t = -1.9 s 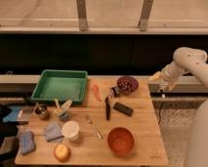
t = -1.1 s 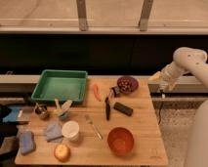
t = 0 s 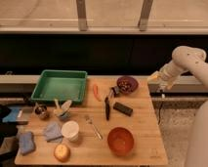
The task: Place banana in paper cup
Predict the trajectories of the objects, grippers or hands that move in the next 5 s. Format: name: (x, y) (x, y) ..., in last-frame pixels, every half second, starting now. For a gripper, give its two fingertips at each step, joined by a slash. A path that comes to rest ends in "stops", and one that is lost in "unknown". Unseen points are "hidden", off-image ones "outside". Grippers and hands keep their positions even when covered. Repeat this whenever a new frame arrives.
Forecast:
robot's right gripper: (149, 81)/(169, 88) (128, 82)/(147, 84) (109, 90)/(128, 87) (109, 90)/(127, 88) (100, 92)/(117, 87) (75, 100)/(91, 88) (59, 106)/(74, 91) (59, 107)/(74, 92) (57, 110)/(71, 96) (57, 113)/(72, 99) (55, 115)/(70, 101)

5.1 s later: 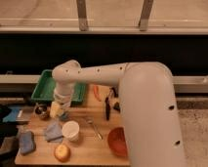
peeled banana: (62, 109) (61, 110) (61, 109) (63, 104) (67, 102) (71, 106) (75, 110) (71, 119) (69, 125) (69, 126) (69, 127)
robot's right gripper: (56, 115)/(69, 102) (59, 112)/(63, 108) (61, 109)/(62, 108) (63, 104)/(64, 103) (69, 98)/(70, 97) (79, 102)/(80, 101) (77, 111)/(78, 110) (74, 118)/(75, 117) (69, 124)/(74, 121) (63, 126)/(78, 115) (63, 124)/(79, 113)

